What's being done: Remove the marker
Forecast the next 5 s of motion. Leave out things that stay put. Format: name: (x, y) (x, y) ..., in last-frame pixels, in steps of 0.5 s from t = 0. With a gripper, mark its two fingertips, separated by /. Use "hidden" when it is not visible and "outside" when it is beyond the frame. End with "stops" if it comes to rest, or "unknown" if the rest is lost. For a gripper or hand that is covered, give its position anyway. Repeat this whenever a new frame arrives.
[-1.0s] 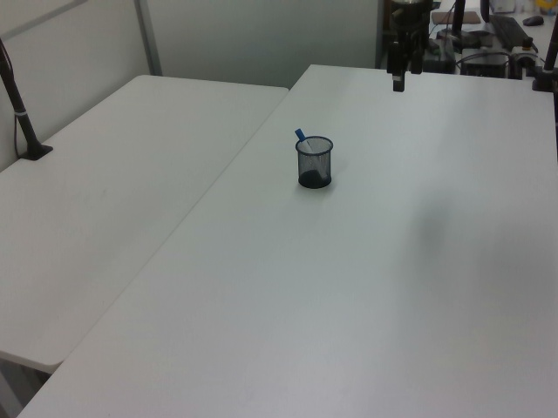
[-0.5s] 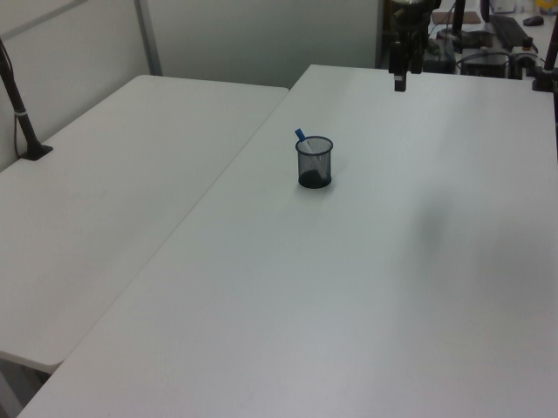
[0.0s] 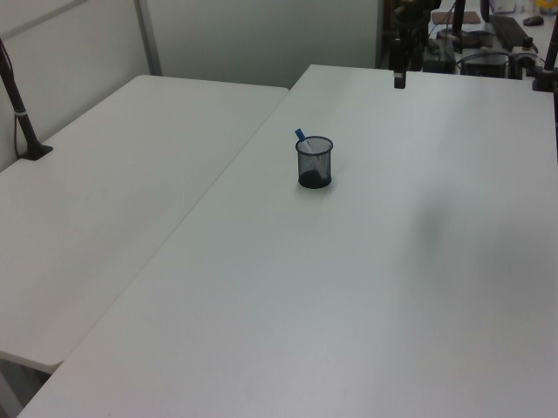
white marker with blue cap: (312, 156) (312, 156) (312, 156) (312, 156) (312, 156) (312, 156) (312, 156) (312, 156) (312, 152) (309, 141) (316, 84)
gripper: (416, 72)/(400, 88) (412, 67)/(396, 82) (369, 81)/(352, 96) (332, 103)/(314, 117) (313, 119)/(295, 131) (300, 129)/(288, 136) (296, 131)/(286, 138) (300, 133)/(291, 140) (300, 134)/(295, 139) (297, 123)/(293, 125) (303, 56)/(300, 58)

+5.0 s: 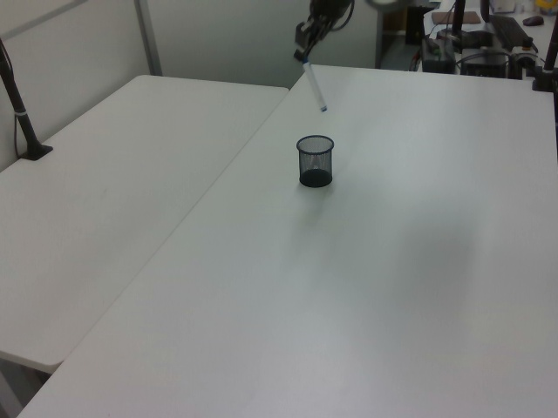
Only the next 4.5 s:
white marker with blue cap: (314, 84) (396, 108) (423, 143) (419, 177) (417, 185) (418, 184) (418, 176) stops
gripper: (303, 57)/(299, 59) (374, 91)/(372, 93) (399, 138)/(398, 141) (391, 174)/(391, 178) (391, 179)/(390, 182) (392, 176)/(390, 185) (386, 159)/(380, 177) (400, 94)/(391, 112) (416, 67)/(403, 83) (420, 68)/(405, 84)

